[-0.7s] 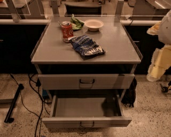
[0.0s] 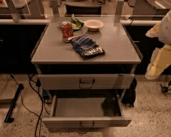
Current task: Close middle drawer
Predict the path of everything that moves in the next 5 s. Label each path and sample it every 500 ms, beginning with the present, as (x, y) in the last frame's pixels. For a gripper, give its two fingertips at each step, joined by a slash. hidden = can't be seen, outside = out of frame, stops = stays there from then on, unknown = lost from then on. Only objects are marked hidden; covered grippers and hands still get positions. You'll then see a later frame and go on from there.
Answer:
white gripper with yellow fingers: (149, 78)/(146, 35) (143, 84)/(141, 56) (137, 90)/(136, 77) (132, 98)/(131, 95) (130, 108)/(130, 105) (129, 118)/(128, 115) (127, 129)/(127, 128) (125, 136)/(126, 136) (125, 136)/(125, 136) (121, 136)/(121, 136) (113, 136)/(113, 134)

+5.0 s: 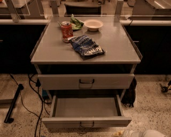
gray drawer with metal handle: (87, 110) (87, 110) (87, 110) (87, 110) (87, 110) (87, 110) (87, 108) (87, 106) (86, 102) (86, 98) (86, 95)
white gripper with yellow fingers: (113, 136)/(113, 134) (112, 135)/(113, 133) (111, 133)/(111, 132) (109, 131)/(110, 130) (108, 129)/(109, 128) (108, 127)/(108, 126) (107, 124)/(108, 123) (106, 121)/(107, 119) (104, 116)/(104, 114) (101, 110)/(102, 108) (99, 106)/(99, 105)

